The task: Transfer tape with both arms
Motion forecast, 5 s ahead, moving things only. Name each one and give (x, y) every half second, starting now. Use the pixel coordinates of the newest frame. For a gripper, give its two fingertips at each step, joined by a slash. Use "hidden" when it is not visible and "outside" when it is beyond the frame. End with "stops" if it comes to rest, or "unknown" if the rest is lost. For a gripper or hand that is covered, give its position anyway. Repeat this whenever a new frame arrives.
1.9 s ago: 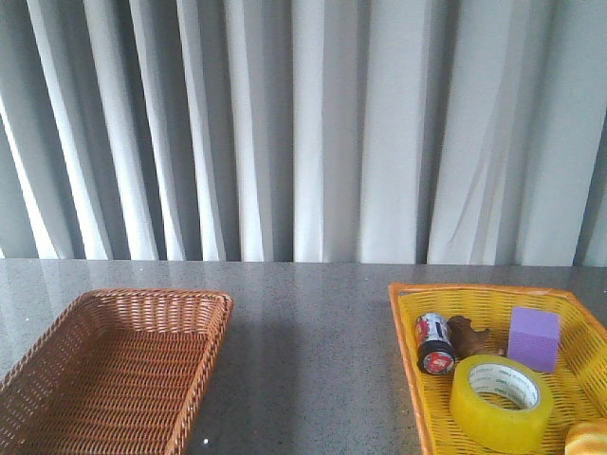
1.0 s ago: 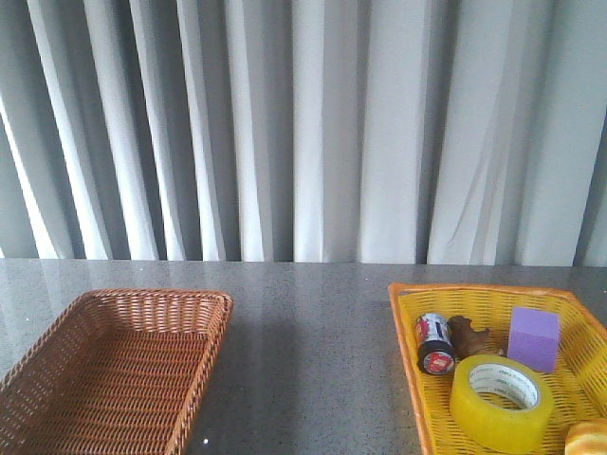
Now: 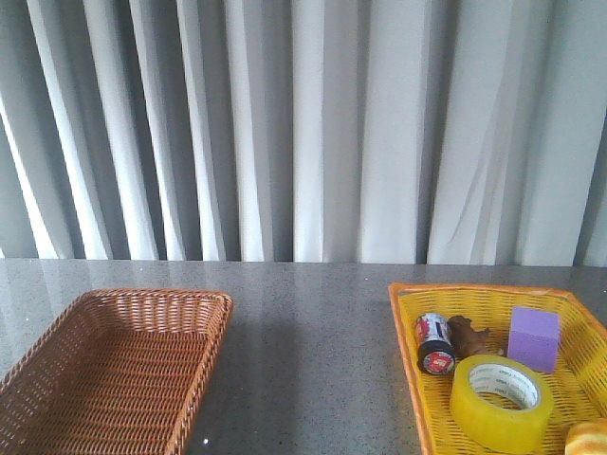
yellow tape roll: (502, 403) (502, 403) (502, 403) (502, 403) (502, 403) (500, 401) (498, 399) (487, 283) (338, 302) (300, 381) (304, 406)
robot's right gripper: outside outside outside outside (556, 282)/(605, 278) (505, 371)/(545, 371) (514, 397)/(537, 397) (525, 315)/(539, 314) (347, 259)/(356, 257) (314, 373)/(323, 368) (321, 394)/(333, 387)

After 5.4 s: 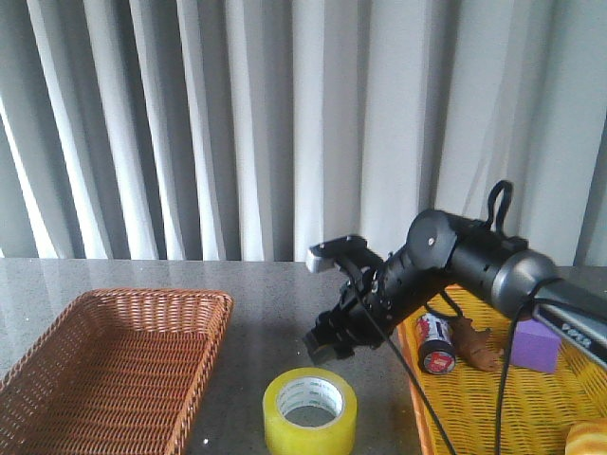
yellow tape roll: (309, 414) (309, 414) (309, 414) (309, 414) (309, 414) (309, 414) (309, 414) (309, 414) (307, 379) (195, 313) (113, 316)
robot's left gripper: outside outside outside (136, 263)/(156, 273) (229, 266)/(260, 282) (270, 337)/(297, 358) (278, 362)/(303, 382) (280, 387)/(302, 406) (289, 373)/(299, 381) (178, 240)/(190, 248) (80, 345)/(93, 350)
robot's right gripper: (316, 353)/(338, 343) (400, 167)/(418, 159) outside outside outside outside outside outside outside outside outside

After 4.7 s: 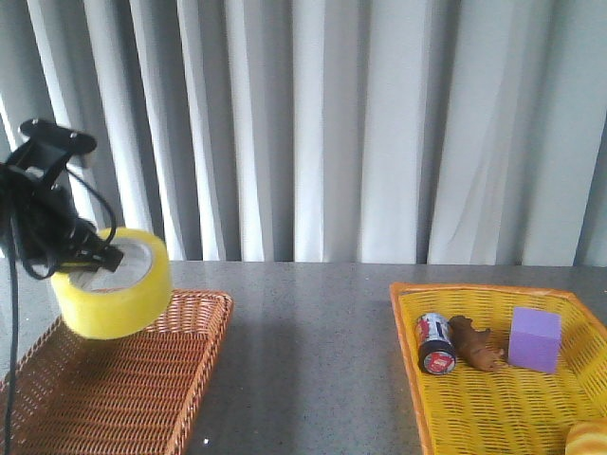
yellow tape roll: (112, 283) (113, 341) (115, 399) (116, 409) stops
robot's left gripper: (85, 259)/(99, 265) (86, 367)/(99, 372) (86, 378)/(101, 384) (63, 333)/(89, 340) outside outside outside outside outside stops

